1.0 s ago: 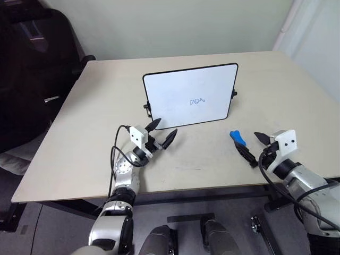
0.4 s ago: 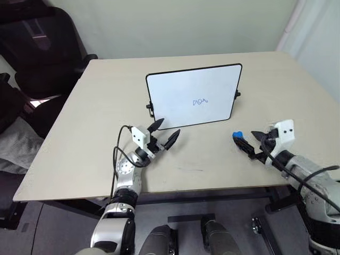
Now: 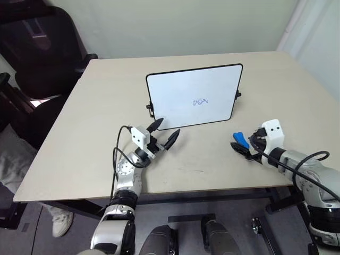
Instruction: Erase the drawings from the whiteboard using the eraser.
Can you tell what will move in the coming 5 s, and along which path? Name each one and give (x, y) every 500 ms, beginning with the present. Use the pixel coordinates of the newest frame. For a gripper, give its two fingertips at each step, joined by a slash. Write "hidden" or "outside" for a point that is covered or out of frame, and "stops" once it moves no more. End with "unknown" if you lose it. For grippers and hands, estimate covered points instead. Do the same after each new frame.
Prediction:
blue eraser: (241, 140) (241, 140) (239, 138) (207, 106) (201, 105) (197, 106) (192, 92) (196, 111) (193, 97) (194, 105) (200, 108)
right gripper: (230, 143)/(249, 137) (233, 145)/(246, 139) (235, 141)/(244, 139) (203, 111)/(212, 108) (199, 109)/(206, 105) (195, 111)/(202, 106) (190, 98)/(198, 94) (193, 115)/(201, 110) (191, 102)/(198, 97) (191, 109)/(199, 104) (198, 111)/(205, 106)

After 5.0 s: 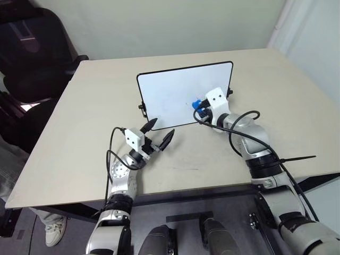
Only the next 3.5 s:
blue eraser: (200, 108) (199, 94) (202, 113) (181, 101) (189, 107) (209, 107) (227, 129) (237, 138)
right gripper: (198, 111)/(205, 106) (197, 97)/(205, 92) (199, 116)/(207, 111) (179, 105)/(187, 100) (186, 111)/(194, 106) (207, 110)/(214, 106) (225, 134)/(232, 129) (232, 132)/(247, 127)

